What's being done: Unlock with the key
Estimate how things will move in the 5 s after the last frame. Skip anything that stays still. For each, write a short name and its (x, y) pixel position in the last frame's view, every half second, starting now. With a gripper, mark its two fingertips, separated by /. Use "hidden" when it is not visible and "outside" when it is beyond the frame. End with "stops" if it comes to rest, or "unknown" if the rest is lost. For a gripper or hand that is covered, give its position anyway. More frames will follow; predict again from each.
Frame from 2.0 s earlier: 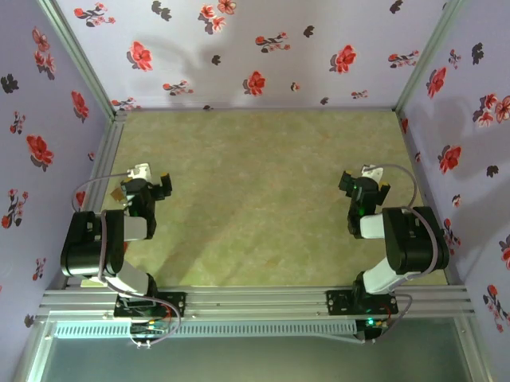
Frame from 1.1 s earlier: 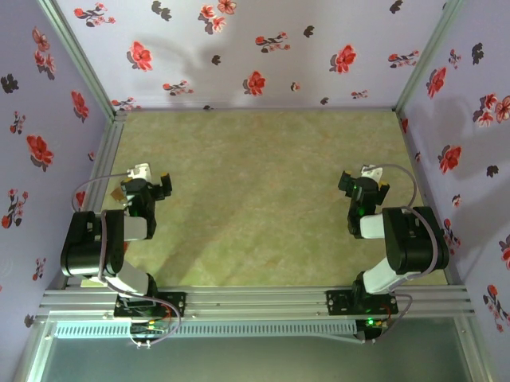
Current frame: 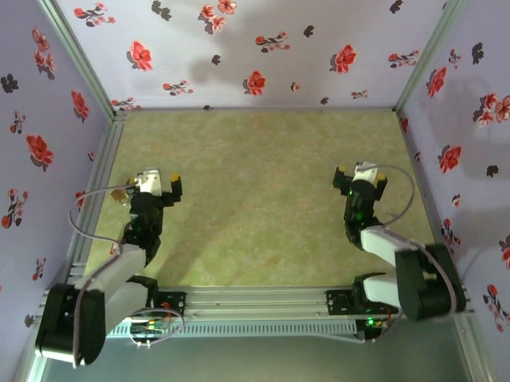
robot's left gripper: (141, 177)/(172, 174) (186, 180)/(213, 182) (211, 182)/(237, 188) (211, 183)/(238, 189) (211, 186)/(237, 191) (211, 188)/(238, 193) (212, 189)/(238, 194) (213, 190)/(239, 196) (218, 190)/(243, 195) stops
robot's right gripper: (346, 168)/(376, 175) (349, 183)/(377, 199) (385, 226)/(404, 248) (402, 241)/(410, 260) (401, 248)/(406, 262) (402, 251)/(406, 261) (402, 251)/(402, 252) (394, 244)/(394, 244) (392, 231)/(397, 246) (394, 240)/(399, 256) (398, 242)/(401, 251)

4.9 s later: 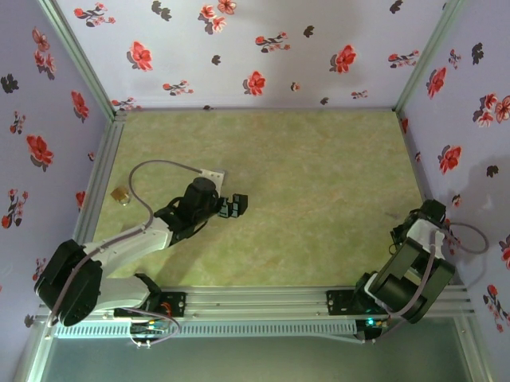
robot's left gripper: (219, 191)/(245, 197) (219, 192)/(245, 197) (217, 194)/(242, 198) (215, 196)/(240, 199) (212, 199)/(238, 202) (212, 199)/(237, 202) (212, 200)/(237, 203) (213, 201)/(239, 204) (214, 201)/(239, 205) (220, 203)/(245, 208) (250, 200)/(271, 203)
robot's right gripper: (398, 241)/(401, 252) (382, 230)/(385, 238) (338, 218)/(342, 227) (339, 209)/(348, 217) (340, 221)/(346, 225) (341, 224)/(345, 227) (345, 226)/(345, 226) (343, 224)/(354, 230) (347, 228)/(351, 231) (348, 226)/(348, 226) (332, 206)/(332, 206)

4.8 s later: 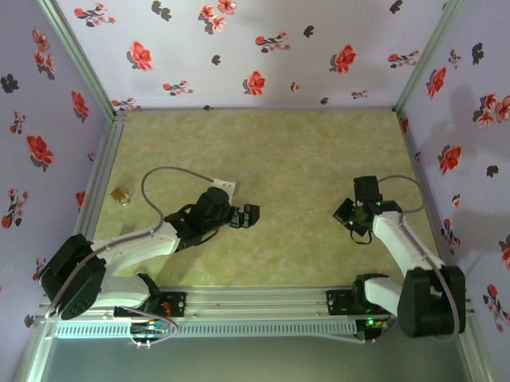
small silver key: hidden hidden hidden (301, 176) (300, 177) (300, 177) (300, 177) (296, 181) (290, 186) (285, 195) (284, 199)
robot's left gripper: (232, 203)/(257, 208) (270, 198)/(283, 196) (284, 189)/(290, 185) (290, 188)/(294, 184) (294, 185)/(297, 181) (295, 184)/(297, 183) (296, 184)/(296, 184) (292, 186)/(292, 186) (285, 192)/(285, 192) (276, 197)/(276, 197) (277, 199)/(277, 199)
robot's right gripper: (342, 219)/(342, 219) (317, 186)/(317, 186) (302, 176)/(302, 176) (300, 178)/(300, 178) (298, 181)/(298, 181) (298, 181)/(298, 181) (299, 181)/(299, 181) (296, 180)/(301, 190) (302, 184)/(310, 196) (289, 188)/(295, 192) (288, 197)/(291, 199)

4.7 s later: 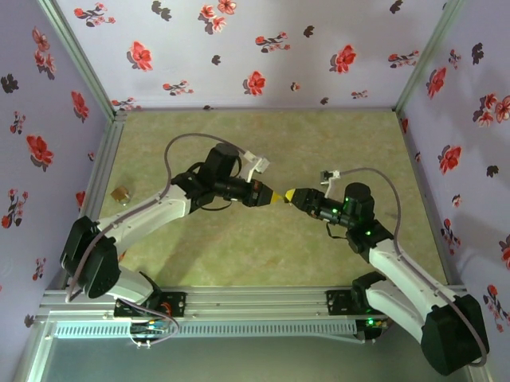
small silver key: (284, 199) (285, 200) (285, 200) (287, 201) (290, 202) (292, 203) stops
red padlock: (117, 254) hidden hidden hidden hidden (117, 254) (117, 254) (118, 253) (121, 246) (139, 237) (168, 227)
robot's left gripper: (276, 197)/(276, 197) (277, 200)/(277, 200) (279, 200)/(279, 200) (279, 198)/(279, 198) (241, 185)/(256, 184) (152, 197)/(181, 187) (113, 226)/(139, 207) (111, 248)/(127, 223) (113, 249)/(126, 226) (131, 229)/(141, 211) (171, 220)/(181, 203)
robot's right gripper: (288, 193)/(293, 197) (289, 197)/(291, 198) (288, 201)/(290, 202) (288, 203)/(288, 203) (292, 205)/(292, 205) (296, 206)/(296, 206) stops

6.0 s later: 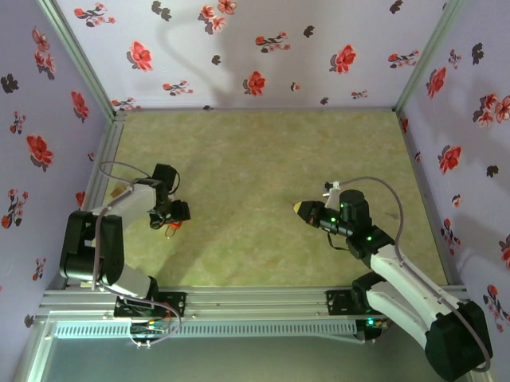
small silver key: (293, 205) (293, 205) (295, 205) (294, 205) (285, 212) (273, 221) (273, 224) (272, 226) (274, 228) (277, 228) (279, 223)
red padlock: (174, 224) (176, 224) (188, 219) (227, 212) (248, 217) (251, 220) (252, 222) (254, 225) (259, 226) (263, 226) (266, 219)
robot's left gripper: (165, 222)/(184, 218) (170, 222)/(183, 220) (183, 219)/(193, 218) (232, 193)/(239, 200) (251, 210)/(252, 221) (255, 212)/(255, 224) (256, 214)/(256, 225) (258, 217)/(258, 228) (263, 222)/(262, 233) (265, 223)/(265, 234) (270, 215)/(271, 225)
robot's right gripper: (296, 207)/(296, 207) (296, 207)/(296, 207) (298, 208)/(298, 208) (299, 206)/(299, 206) (289, 215)/(289, 215) (279, 223)/(279, 223) (278, 225)/(278, 225) (277, 227)/(277, 227) (276, 230)/(276, 230) (276, 231)/(276, 231) (281, 222)/(281, 222)

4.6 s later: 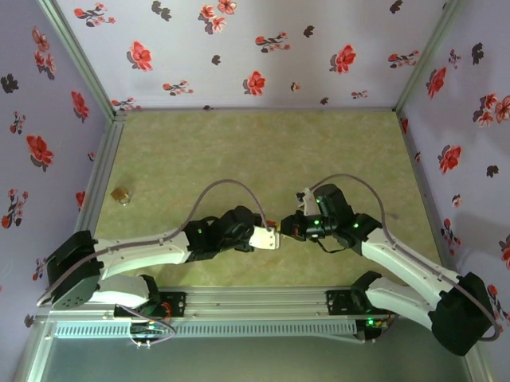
small silver key: (278, 228) (280, 222) (281, 224) (283, 226) (283, 227) (284, 229) (285, 232) (286, 238) (285, 241) stops
red padlock: (264, 225) (266, 218) (269, 224) (270, 228) (271, 229) (272, 231) (273, 234) (273, 240) (272, 242) stops
robot's left gripper: (266, 222)/(266, 233) (270, 213)/(271, 223) (270, 220)/(272, 230) (273, 220)/(274, 231) (272, 225)/(273, 235) (276, 227)/(276, 237) (279, 228)/(280, 239) (275, 236)/(275, 246) (274, 238)/(273, 248) stops
robot's right gripper: (277, 230)/(277, 230) (281, 220)/(281, 220) (299, 208)/(306, 221) (294, 223)/(303, 227) (285, 227)/(295, 229) (280, 231)/(290, 232) (282, 233)/(291, 234) (287, 237)/(298, 235) (285, 240)/(293, 236) (280, 244)/(286, 240) (281, 239)/(283, 238)

